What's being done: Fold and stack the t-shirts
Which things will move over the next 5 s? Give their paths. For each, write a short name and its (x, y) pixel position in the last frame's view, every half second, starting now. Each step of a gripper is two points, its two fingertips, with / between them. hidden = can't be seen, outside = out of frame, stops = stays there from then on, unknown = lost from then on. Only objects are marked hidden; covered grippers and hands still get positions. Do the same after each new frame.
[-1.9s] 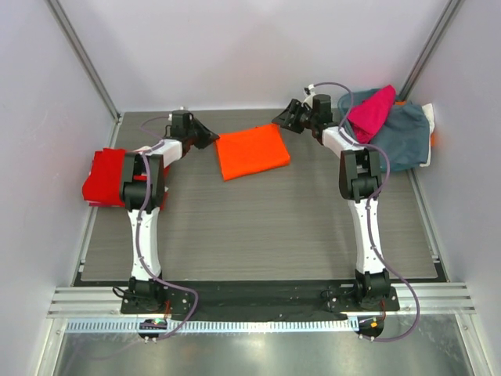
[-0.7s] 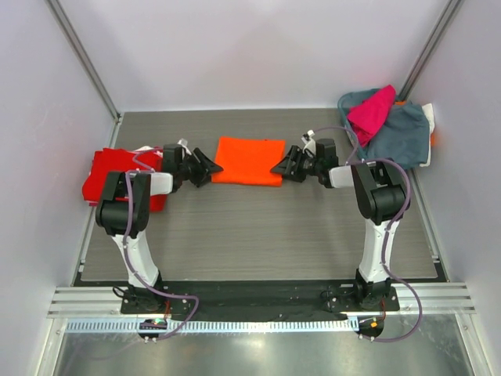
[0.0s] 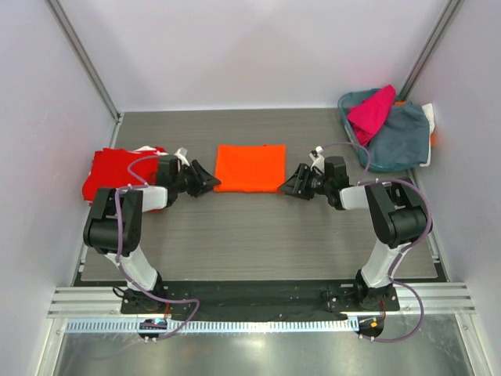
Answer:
orange t-shirt: (250, 168) (250, 168) (252, 171) (253, 187) (254, 192) (254, 193) (254, 193) (254, 193) (254, 193) (256, 192) (258, 190)
robot's left gripper: (214, 187)/(220, 182) (215, 182)/(219, 179) (219, 182)/(219, 182) (219, 206)/(219, 206) (214, 193)/(218, 191) (238, 195)/(239, 195) (230, 206)/(230, 206) (228, 180)/(228, 180) (226, 173)/(227, 173) (221, 171)/(222, 170) (187, 175)/(195, 171)
robot's right gripper: (279, 189)/(286, 192) (280, 182)/(285, 184) (283, 186)/(283, 186) (289, 205)/(290, 205) (287, 199)/(287, 199) (262, 203)/(262, 203) (275, 212)/(275, 212) (274, 182)/(274, 182) (270, 169)/(270, 169) (276, 165)/(280, 170) (286, 161)/(294, 167)

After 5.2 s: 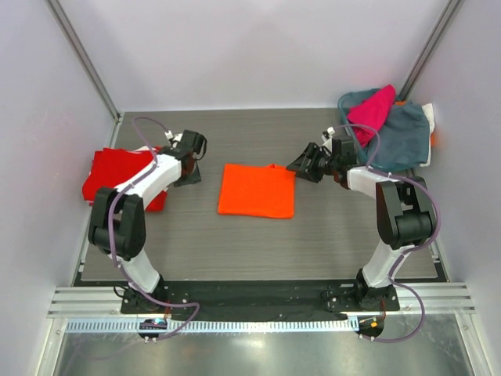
robot's left gripper: (181, 184)/(191, 182) (169, 194)/(178, 194) (164, 189)/(172, 191) (162, 189)/(164, 189) (169, 190)/(169, 190) (193, 191)/(196, 191) (197, 184)/(216, 178) (218, 180)/(233, 171) (226, 175)/(236, 169) (226, 173)/(233, 169) (228, 169)/(233, 166)
robot's right gripper: (287, 168)/(295, 174) (287, 170)/(294, 176) (286, 170)/(294, 176) (287, 170)/(294, 176) (287, 169)/(294, 175) (288, 168)/(297, 175) (290, 177)/(303, 186) (280, 174)/(293, 181) (281, 168)/(294, 174) (284, 166)/(294, 171) (276, 161)/(290, 167)

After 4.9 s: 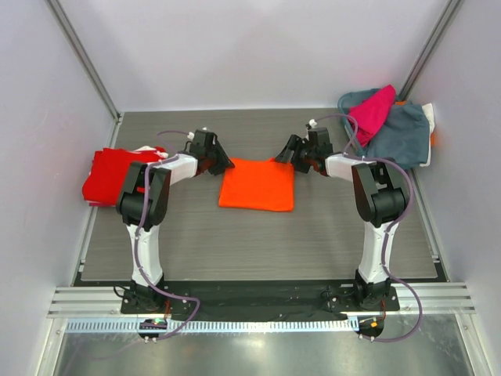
orange t-shirt: (257, 185) (257, 186) (254, 186) (244, 193) (216, 177) (141, 171) (120, 174) (111, 171) (114, 171) (120, 173) (122, 174)
robot's left gripper: (228, 169)/(233, 166) (227, 170)/(231, 167) (230, 169)/(230, 169) (219, 170)/(219, 170) (179, 156)/(179, 156) (102, 149)/(102, 149) (70, 159)/(70, 158) (71, 149)/(71, 149) (76, 149)/(76, 148) (88, 150)/(91, 143) (95, 152)/(102, 136)
robot's right gripper: (276, 161)/(289, 167) (280, 165)/(292, 170) (279, 171)/(280, 171) (273, 178)/(273, 179) (248, 164)/(248, 165) (173, 159)/(173, 159) (137, 175)/(137, 175) (142, 158)/(142, 158) (146, 161)/(147, 161) (154, 158)/(160, 161) (175, 161)/(189, 166)

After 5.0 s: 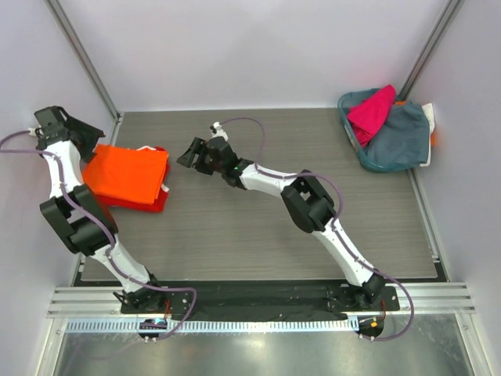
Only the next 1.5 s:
robot's left gripper: (95, 152)/(102, 135) (147, 143)/(158, 129) (191, 179)/(207, 172) (196, 208)/(218, 204)
robot's right gripper: (178, 161)/(192, 166) (236, 153)/(249, 156) (298, 186)/(319, 188) (318, 203)/(341, 208)

